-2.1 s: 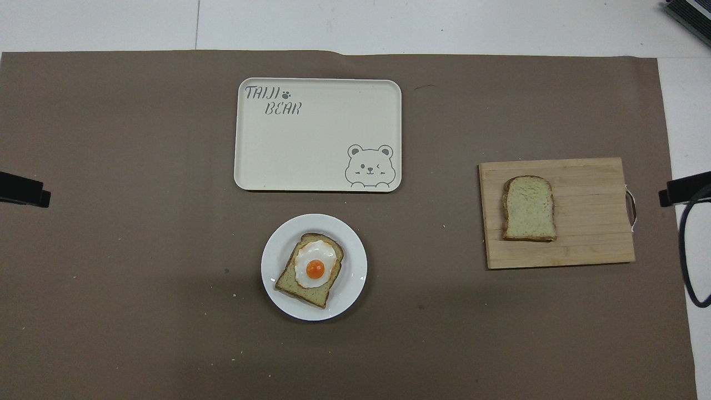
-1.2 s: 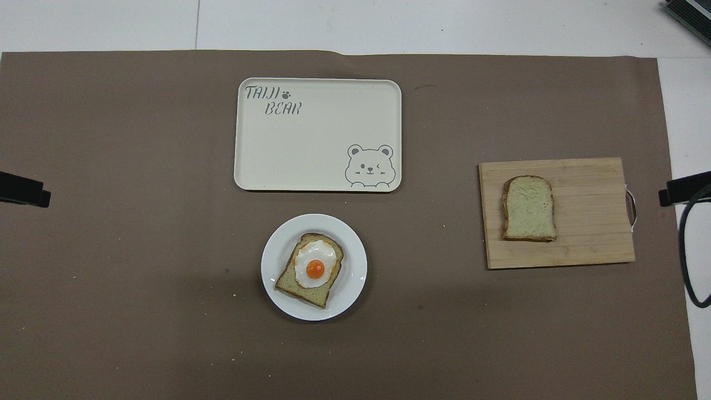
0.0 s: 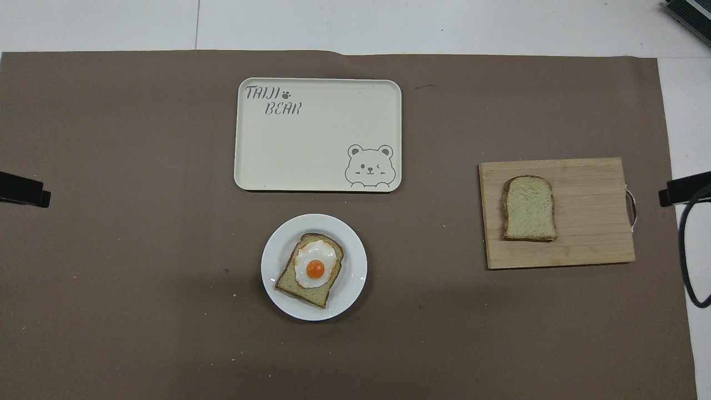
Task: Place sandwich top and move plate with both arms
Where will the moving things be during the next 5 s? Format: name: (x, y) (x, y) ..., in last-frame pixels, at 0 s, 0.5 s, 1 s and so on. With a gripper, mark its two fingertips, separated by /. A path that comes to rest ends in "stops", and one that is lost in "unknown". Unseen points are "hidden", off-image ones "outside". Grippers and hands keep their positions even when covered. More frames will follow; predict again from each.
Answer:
right gripper: (660, 199)/(668, 190) (660, 199)/(668, 190) (660, 199)/(668, 190) (660, 199)/(668, 190) (657, 199)/(665, 190) (631, 195)/(637, 187) (575, 190)/(579, 183) (545, 180)/(546, 172) (537, 187)/(540, 180) (530, 192)/(533, 186) (528, 194)/(532, 189)

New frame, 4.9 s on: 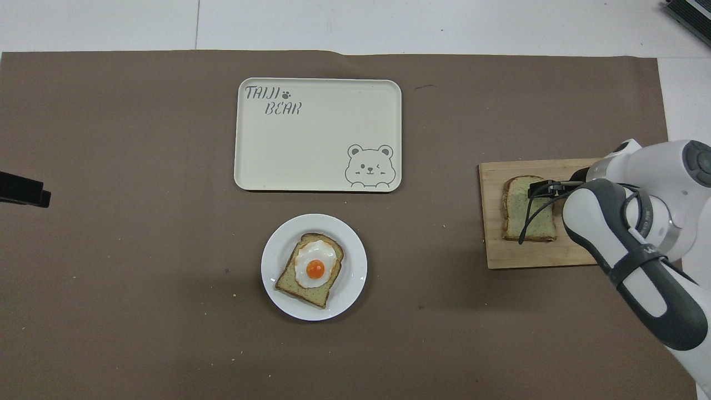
plain bread slice: (529, 209) (529, 209) (531, 208) (533, 207) (541, 205) (542, 213) (466, 224) (386, 237) (336, 257) (312, 273) (307, 266)
right gripper: (528, 193)/(531, 189) (530, 194)/(535, 190) (534, 193)/(537, 189) (537, 192)/(540, 188) (547, 189)/(552, 184) (546, 195)/(553, 188) (469, 203)/(472, 196) (387, 212)/(388, 206) (330, 231)/(331, 227) (301, 250)/(302, 246) (302, 244)/(303, 241)

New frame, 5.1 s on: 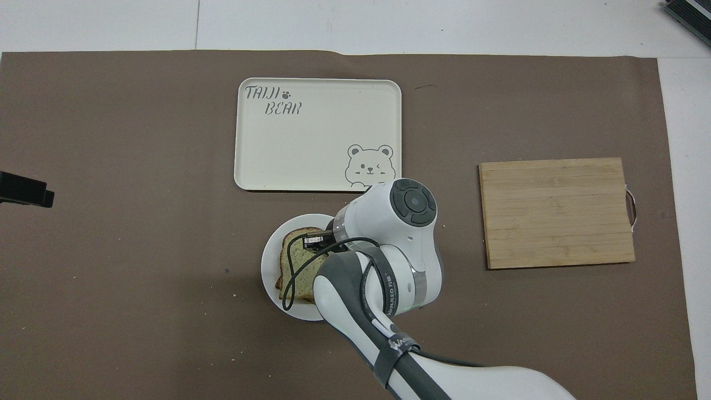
white round plate: (314, 267) (314, 267) (314, 267) (314, 267) (314, 267) (314, 267) (314, 267) (314, 267) (315, 267) (316, 268) (313, 252)
left gripper: (53, 199)/(46, 192) (50, 200)/(42, 193) (67, 204)/(59, 198) (86, 205)/(78, 199) (109, 203)/(101, 197) (157, 203)/(149, 199) (213, 214)/(203, 212) (265, 238)/(257, 236) (273, 259)/(267, 258) (278, 271)/(277, 270) (272, 254)/(271, 253)
right gripper: (302, 243)/(303, 240) (303, 245)/(305, 240) (328, 221)/(331, 216) (380, 196)/(381, 191) (446, 184)/(447, 178) (522, 198)/(526, 191) (587, 206)/(595, 198) (635, 202)/(647, 194) (649, 197)/(662, 189) (662, 203)/(673, 197) (682, 211)/(695, 206)

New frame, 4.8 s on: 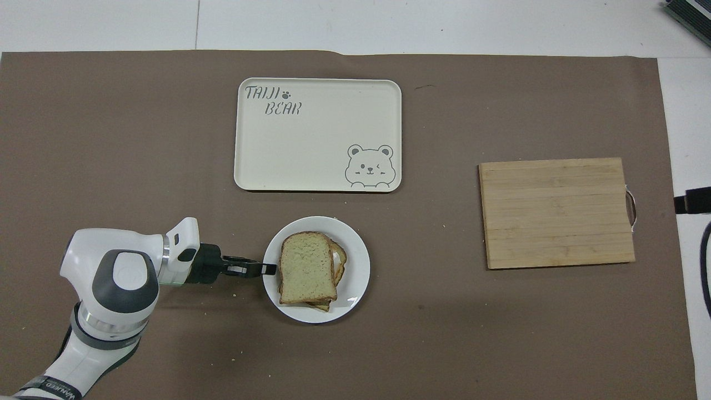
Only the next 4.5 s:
plain bread slice: (307, 269) (297, 221) (299, 154) (300, 136) stops
white round plate: (317, 269) (308, 223) (311, 156) (310, 139) stops
bread slice with fried egg: (314, 273) (306, 226) (310, 161) (309, 143) stops
left gripper: (277, 270)/(276, 269) (266, 226)/(264, 225) (268, 166)/(267, 165) (271, 149)/(270, 147) (272, 145)/(271, 143) (260, 142)/(271, 130) (206, 132)/(234, 119) (129, 138)/(175, 132) (69, 149)/(64, 142) (47, 174)/(37, 166)
right gripper: (674, 206)/(687, 200) (695, 220)/(709, 216) (695, 223)/(709, 219) (688, 215)/(702, 212) (678, 207)/(689, 204) stops

